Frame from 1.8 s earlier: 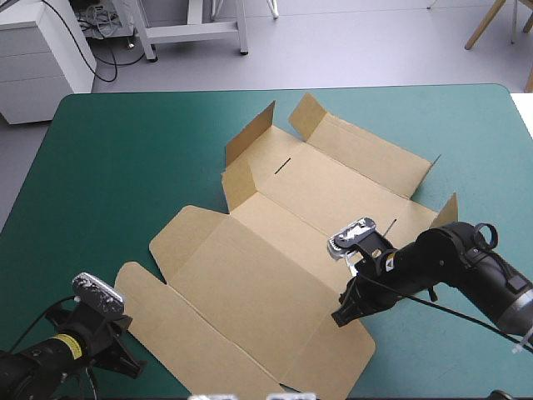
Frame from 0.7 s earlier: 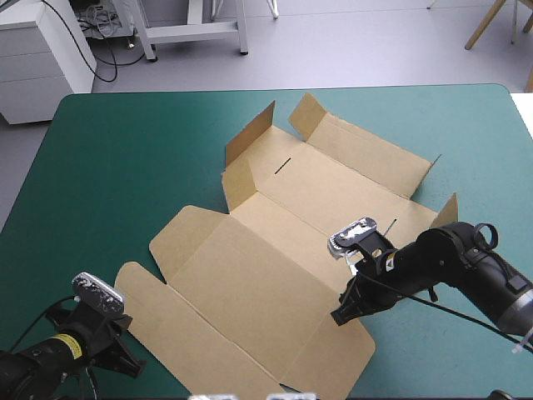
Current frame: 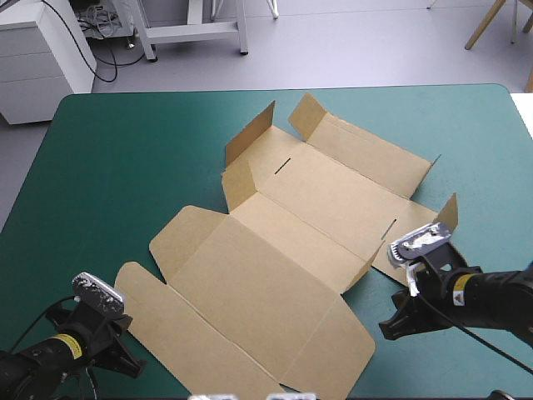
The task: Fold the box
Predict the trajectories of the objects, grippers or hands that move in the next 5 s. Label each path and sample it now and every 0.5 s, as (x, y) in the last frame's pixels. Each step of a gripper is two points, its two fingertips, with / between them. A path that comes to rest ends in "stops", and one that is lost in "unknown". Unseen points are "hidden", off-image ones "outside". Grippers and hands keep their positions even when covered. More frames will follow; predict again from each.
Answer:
brown cardboard box: (281, 254) (281, 254) (281, 254) (281, 254) (281, 254) (281, 254) (281, 254) (287, 253) (295, 252) (297, 254) (274, 264)
left gripper: (127, 317)/(131, 321) (127, 317)/(131, 320) (127, 317)/(131, 320) (127, 317)/(131, 320) (127, 317)/(131, 320) (127, 317)/(131, 320) (127, 317)/(131, 320) (127, 316)/(131, 319) (127, 315)/(131, 318) (125, 310)/(130, 313) (119, 292)/(124, 295)
right gripper: (392, 299)/(396, 294) (405, 300)/(408, 295) (404, 302)/(407, 297) (392, 303)/(393, 297) (380, 284)/(388, 264) (351, 267)/(380, 268) (363, 260)/(388, 271) (360, 238)/(378, 245) (352, 213)/(363, 214) (338, 194)/(343, 190) (300, 197)/(303, 192)

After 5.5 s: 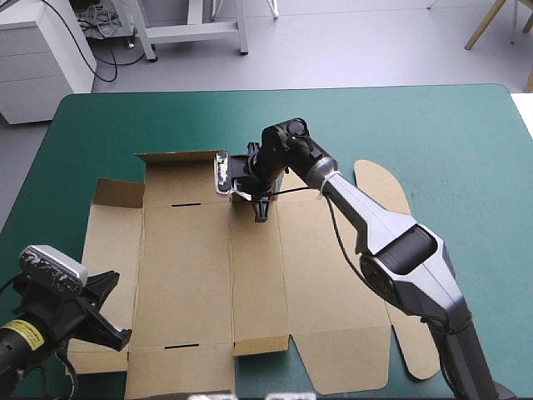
brown cardboard box: (251, 275) (258, 277) (264, 277) stops
left gripper: (112, 273)/(118, 276) (112, 274)/(118, 277) (106, 280)/(112, 283) (106, 281)/(112, 284) (106, 281)/(112, 284) (111, 282)/(117, 286) (126, 255)/(132, 258) (65, 212)/(70, 217) (34, 241)/(38, 248) (56, 270)/(58, 277) (105, 286)/(86, 294)
right gripper: (261, 200)/(261, 194) (264, 201)/(264, 193) (274, 190)/(277, 169) (370, 122)/(388, 104) (477, 191)/(496, 185) (484, 274)/(503, 268) (459, 283)/(468, 279) (449, 283)/(454, 279) (445, 282)/(450, 278) stops

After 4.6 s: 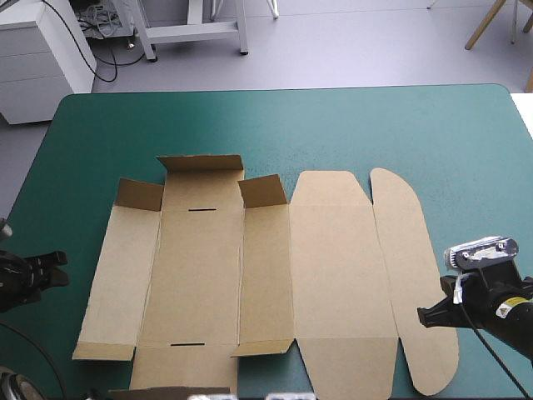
brown cardboard box: (264, 277) (264, 277) (264, 277) (265, 277) (268, 278) (271, 278) (286, 273) (308, 264) (333, 273) (338, 273) (351, 272)
left gripper: (66, 276)/(67, 282) (109, 289)/(88, 296) (121, 297)/(99, 302) (130, 302)/(108, 305) (131, 302)/(116, 304) (133, 302)/(124, 303) (169, 256)/(164, 260) (225, 184)/(223, 192) (259, 176)/(259, 185) (273, 173)/(272, 182) (304, 169)/(303, 178)

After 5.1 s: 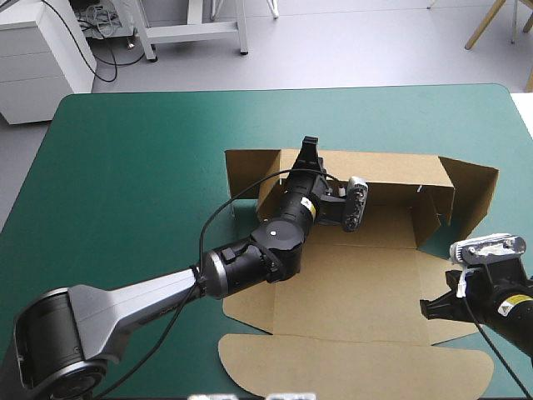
brown cardboard box: (354, 272) (354, 271) (355, 270) (353, 270) (351, 271) (350, 271) (348, 271) (345, 271) (343, 271) (340, 270) (337, 271)
left gripper: (311, 168)/(311, 177) (311, 168)/(311, 177) (311, 168)/(311, 177) (310, 168)/(309, 177) (308, 168)/(308, 177) (307, 168)/(306, 177) (306, 168)/(305, 177) (305, 168)/(304, 177) (304, 168)/(304, 177) (300, 166)/(299, 175) (299, 163)/(298, 175)
right gripper: (446, 277)/(451, 273) (437, 271)/(441, 266) (430, 263)/(433, 257) (448, 181)/(452, 176) (462, 141)/(466, 136) (457, 158)/(459, 152) (447, 184)/(449, 179) (436, 214)/(438, 209) (419, 226)/(421, 220) (408, 213)/(411, 208) (408, 206)/(414, 203)

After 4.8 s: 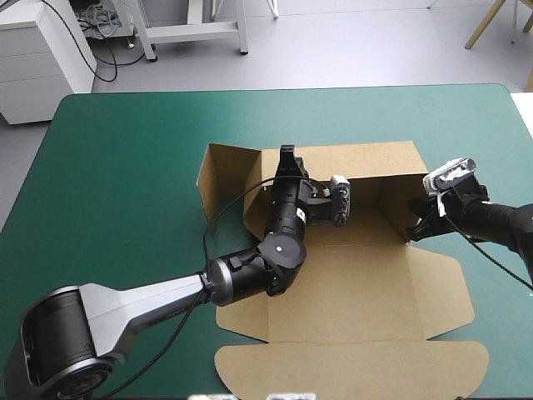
brown cardboard box: (337, 270) (338, 272) (338, 274) (338, 272) (336, 265) (327, 260) (326, 253) (325, 248) (325, 248) (332, 252) (339, 250)
left gripper: (296, 164)/(295, 173) (302, 162)/(301, 179) (308, 160)/(306, 185) (324, 155)/(320, 187) (326, 101)/(293, 113) (226, 60)/(185, 58) (157, 107)/(123, 102) (125, 120)/(102, 120) (126, 146)/(111, 157) (135, 150)/(123, 163) (144, 149)/(134, 164)
right gripper: (409, 206)/(414, 202) (408, 206)/(413, 203) (406, 206)/(413, 204) (410, 202)/(416, 200) (419, 189)/(424, 187) (404, 182)/(411, 180) (375, 165)/(384, 163) (362, 145)/(377, 144) (368, 139)/(382, 138) (368, 157)/(379, 155) (372, 168)/(380, 165)

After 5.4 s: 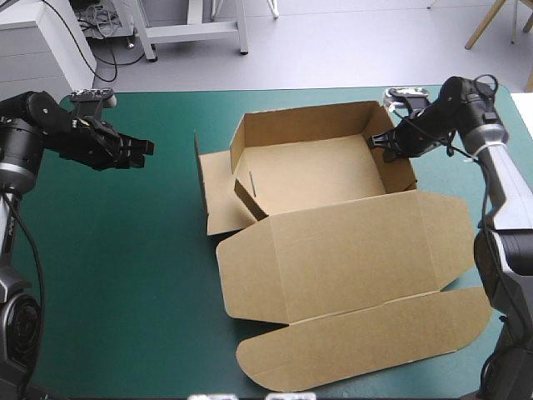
brown cardboard box: (342, 236) (324, 203) (307, 220) (264, 235) (253, 239) (247, 252) (243, 259) (249, 267) (265, 275) (283, 282) (284, 283)
left gripper: (150, 150)/(142, 164) (186, 150)/(185, 157) (198, 147)/(194, 153) (204, 145)/(200, 150) (207, 147)/(204, 153) (203, 168)/(197, 172) (185, 175)/(176, 176) (183, 184)/(174, 183) (200, 197)/(189, 196) (219, 211)/(207, 209) (240, 217)/(198, 207)
right gripper: (385, 157)/(392, 155) (393, 127)/(399, 125) (366, 144)/(373, 143) (331, 163)/(337, 162) (317, 161)/(323, 160) (307, 170)/(314, 169) (303, 180)/(310, 179) (312, 187)/(319, 186) (328, 198)/(337, 197) (345, 207)/(355, 206) (345, 199)/(379, 196)

